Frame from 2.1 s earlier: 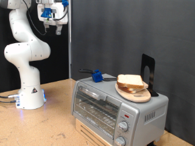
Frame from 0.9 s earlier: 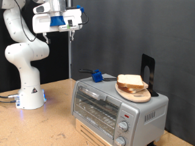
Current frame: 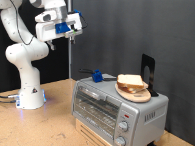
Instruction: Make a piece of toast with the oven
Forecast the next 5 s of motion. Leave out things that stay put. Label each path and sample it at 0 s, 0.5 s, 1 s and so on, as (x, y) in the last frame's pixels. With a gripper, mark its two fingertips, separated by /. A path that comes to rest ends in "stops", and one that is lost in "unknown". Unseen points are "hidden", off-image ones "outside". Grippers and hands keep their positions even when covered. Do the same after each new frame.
glass oven door with handle: (96, 110) (96, 110) (96, 110) (96, 110) (96, 110) (96, 110) (96, 110) (95, 110) (90, 112) (87, 115) (85, 116)
gripper: (55, 49)/(72, 44) (58, 52)/(74, 44) (60, 55)/(77, 48) (63, 66)/(80, 58) (65, 70)/(83, 61) (67, 79)/(85, 71) (70, 90)/(88, 83) (68, 99)/(85, 93) (56, 105)/(74, 100) (48, 109)/(67, 105) (45, 112)/(65, 107)

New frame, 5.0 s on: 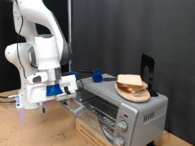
glass oven door with handle: (85, 116) (85, 116) (86, 116) (86, 116) (85, 116) (85, 116) (85, 116) (85, 116) (84, 118) (82, 121) (80, 125)
gripper: (45, 112)/(65, 107) (46, 112)/(65, 107) (47, 113)/(67, 108) (53, 110)/(74, 104) (48, 115)/(68, 110) (48, 115)/(69, 110) (52, 109)/(71, 103) (49, 109)/(68, 103) (47, 110)/(67, 104) (41, 112)/(61, 108) (33, 119)/(54, 117)

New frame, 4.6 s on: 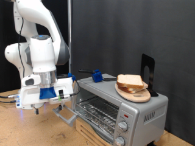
glass oven door with handle: (81, 121) (79, 126) (77, 132) (76, 134) (75, 135) (74, 137) stops
gripper: (39, 113)/(60, 109) (31, 121)/(52, 119) (27, 131)/(49, 130) (26, 140)/(47, 139) (18, 143)/(39, 143) (20, 135)/(41, 132) (28, 130)/(48, 124) (40, 114)/(59, 105) (47, 98)/(65, 87) (62, 86)/(76, 73) (73, 70)/(81, 60)

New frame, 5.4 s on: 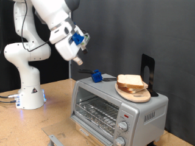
gripper: (82, 63)/(86, 54) (87, 45)/(86, 40) (90, 36)/(88, 32) (90, 37)/(89, 34) (91, 49)/(89, 46) (91, 60)/(89, 57) (93, 69)/(91, 65) (97, 73)/(94, 69) (97, 75)/(94, 70) (97, 77)/(94, 72) (98, 79)/(94, 74)

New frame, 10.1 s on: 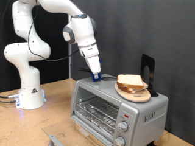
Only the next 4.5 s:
spatula with blue grip block: (99, 75) (99, 69) (99, 62) (90, 61) (77, 66) (78, 67) (85, 68) (90, 70) (93, 71) (95, 71)
gripper: (96, 78)/(94, 75) (96, 68)/(94, 66) (97, 65)/(97, 62) (84, 65)/(87, 61) (70, 70)/(74, 66) (71, 70)/(75, 66) (78, 71)/(82, 67) (84, 74)/(87, 70) (87, 75)/(90, 71) (89, 74)/(92, 70)

